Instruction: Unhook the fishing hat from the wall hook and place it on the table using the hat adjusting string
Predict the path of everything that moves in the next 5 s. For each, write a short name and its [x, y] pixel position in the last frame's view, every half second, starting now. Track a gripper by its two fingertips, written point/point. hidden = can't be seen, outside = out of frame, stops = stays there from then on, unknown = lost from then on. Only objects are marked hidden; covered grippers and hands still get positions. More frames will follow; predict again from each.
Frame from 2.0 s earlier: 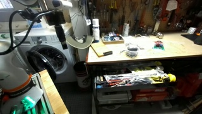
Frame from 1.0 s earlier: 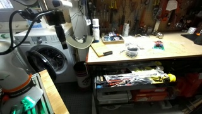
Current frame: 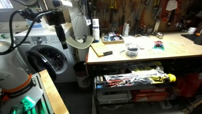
gripper: [66, 49]/[65, 46] [66, 49]/[65, 46] [66, 49]/[65, 46] [66, 49]/[65, 46] [66, 49]/[65, 46] [66, 49]/[65, 46] [66, 49]/[65, 46] [66, 49]/[65, 46] [67, 48]/[66, 46] [82, 32]/[76, 33] [86, 24]/[79, 27]

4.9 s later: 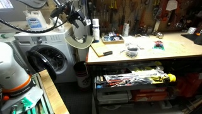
gripper: [86, 25]/[79, 28] [84, 23]/[76, 25] [82, 23]/[74, 24] [78, 21]/[72, 22] [77, 16]/[73, 17] [78, 14]/[75, 15] [79, 11]/[76, 13] [81, 8]/[77, 10] [83, 6]/[79, 7] [84, 7]/[82, 7] [83, 7]/[83, 7]

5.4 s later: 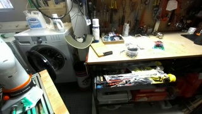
khaki fishing hat with string: [79, 41] [79, 39] [79, 41] [79, 42] [78, 43] [77, 43] [78, 42] [80, 41] [90, 41] [97, 43] [103, 47]
gripper: [83, 6]/[82, 6] [82, 3]/[82, 3] [80, 5]/[80, 6] [75, 5]/[75, 5] [74, 3]/[73, 3] [74, 2]/[74, 3] outside outside outside outside outside

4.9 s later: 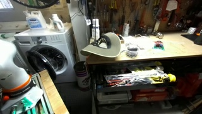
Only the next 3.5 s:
gripper: outside outside outside [102, 1]/[102, 9] [97, 8]/[94, 15] [85, 15]/[82, 18] [80, 19]/[78, 21] [77, 20]/[77, 21]

